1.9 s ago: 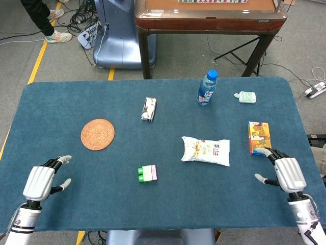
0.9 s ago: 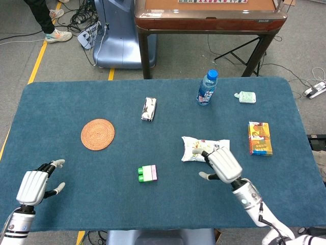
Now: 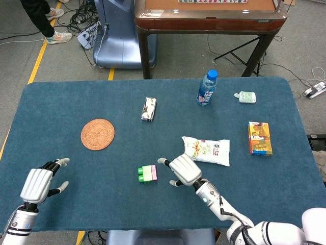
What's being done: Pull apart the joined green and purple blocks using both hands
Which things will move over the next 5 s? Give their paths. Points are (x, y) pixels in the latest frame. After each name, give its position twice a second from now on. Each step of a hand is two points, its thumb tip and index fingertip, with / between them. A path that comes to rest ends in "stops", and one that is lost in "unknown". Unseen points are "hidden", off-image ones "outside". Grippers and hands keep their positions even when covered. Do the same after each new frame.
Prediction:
purple toy block: (153, 173) (153, 173) (152, 173) (151, 171) (150, 167) stops
left robot hand: (67, 182)/(69, 160) (69, 184)/(70, 162) (69, 185)/(71, 163) (70, 187)/(71, 164) (70, 188)/(72, 165) (71, 188)/(73, 165) stops
right robot hand: (170, 182)/(158, 161) (161, 184)/(149, 164) (157, 183)/(145, 163) (154, 180)/(143, 161) (153, 174)/(143, 154) (159, 168)/(148, 147) (160, 168)/(147, 146) (158, 170)/(144, 149) (157, 171)/(143, 150) (156, 172)/(143, 151) (156, 173)/(143, 153)

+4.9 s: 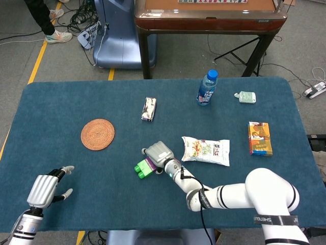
green toy block: (143, 169) (143, 169) (144, 170) (144, 168) (146, 159) (147, 150) (146, 146) (145, 148) stops
purple toy block: (150, 165) (150, 165) (150, 166) (151, 164) (153, 156) (156, 147) (155, 144) (153, 145) (152, 146) stops
left robot hand: (72, 190)/(73, 167) (72, 190)/(73, 167) (72, 190)/(74, 168) (73, 189)/(75, 167) (89, 180)/(90, 153) (111, 171)/(113, 140) (130, 168)/(134, 135) (137, 167)/(145, 136) (140, 165)/(145, 136) (146, 162)/(143, 136) (148, 160)/(141, 135)
right robot hand: (156, 173)/(143, 152) (156, 173)/(145, 156) (156, 173)/(146, 157) (156, 171)/(147, 156) (159, 164)/(151, 146) (161, 156)/(154, 137) (160, 153)/(153, 134) (158, 153)/(151, 134) (157, 155)/(150, 136) stops

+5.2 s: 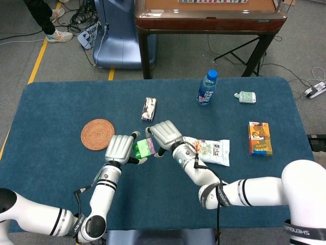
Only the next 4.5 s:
green toy block: (142, 149) (142, 149) (142, 149) (141, 149) (138, 152) (125, 159) (114, 158) (110, 158) stops
purple toy block: (150, 146) (150, 146) (150, 146) (152, 146) (159, 146) (155, 147) (149, 146) stops
left robot hand: (146, 159)/(139, 135) (146, 159)/(137, 137) (145, 158)/(136, 139) (144, 158)/(134, 140) (139, 162)/(132, 143) (134, 162)/(134, 130) (108, 159)/(106, 127) (70, 167)/(67, 137) (44, 181)/(38, 151) (39, 184)/(32, 155)
right robot hand: (155, 155)/(148, 136) (155, 155)/(148, 136) (156, 155)/(149, 136) (157, 154)/(150, 136) (165, 155)/(158, 136) (165, 154)/(151, 123) (188, 150)/(176, 123) (220, 151)/(213, 127) (254, 161)/(252, 138) (267, 168)/(268, 145)

